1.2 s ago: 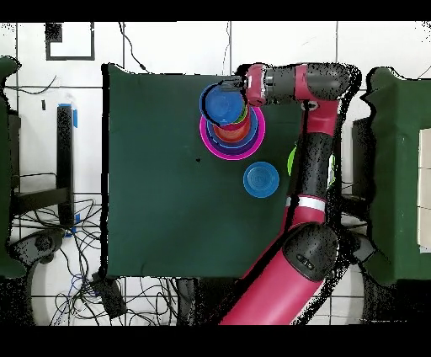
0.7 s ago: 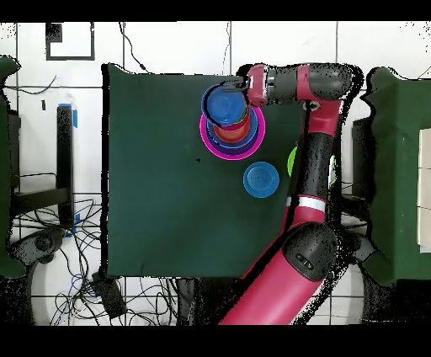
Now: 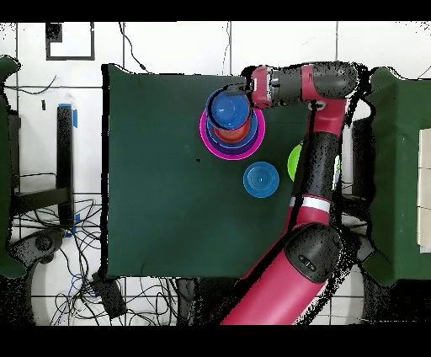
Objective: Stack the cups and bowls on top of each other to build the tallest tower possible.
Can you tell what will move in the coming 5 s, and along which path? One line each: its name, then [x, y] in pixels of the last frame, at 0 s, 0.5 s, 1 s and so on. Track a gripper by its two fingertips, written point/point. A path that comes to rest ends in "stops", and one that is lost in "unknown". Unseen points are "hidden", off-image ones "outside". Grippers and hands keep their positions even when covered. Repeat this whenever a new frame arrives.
blue cup: [228, 109] [232, 107] [233, 105] [235, 104] [238, 102] [238, 101] [237, 100] [234, 98] [232, 100] [229, 103] [228, 106]
gripper: [228, 91]/[228, 91] [232, 87]/[232, 87] [233, 86]/[233, 86] [235, 84]/[235, 84] [240, 81]/[240, 81] [240, 82]/[240, 82] [238, 80]/[238, 80] [237, 78]/[237, 78] [234, 80]/[234, 80] [230, 84]/[230, 84] [227, 87]/[227, 87]

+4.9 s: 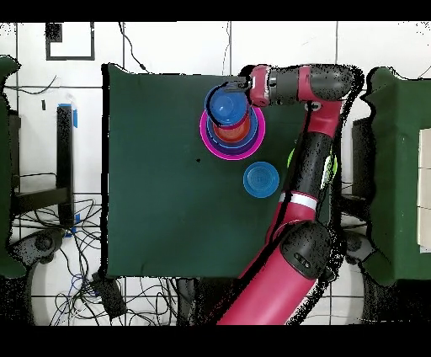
blue cup: [227, 106] [230, 106] [237, 104] [244, 100] [243, 101] [243, 102] [242, 105] [243, 107] [237, 109] [231, 111] [230, 112]
gripper: [228, 87]/[228, 87] [229, 87]/[229, 87] [237, 84]/[237, 84] [246, 79]/[246, 79] [245, 81]/[245, 81] [245, 82]/[245, 82] [243, 85]/[243, 85] [245, 87]/[245, 87] [239, 90]/[239, 90] [231, 92]/[231, 92] [229, 93]/[229, 93]

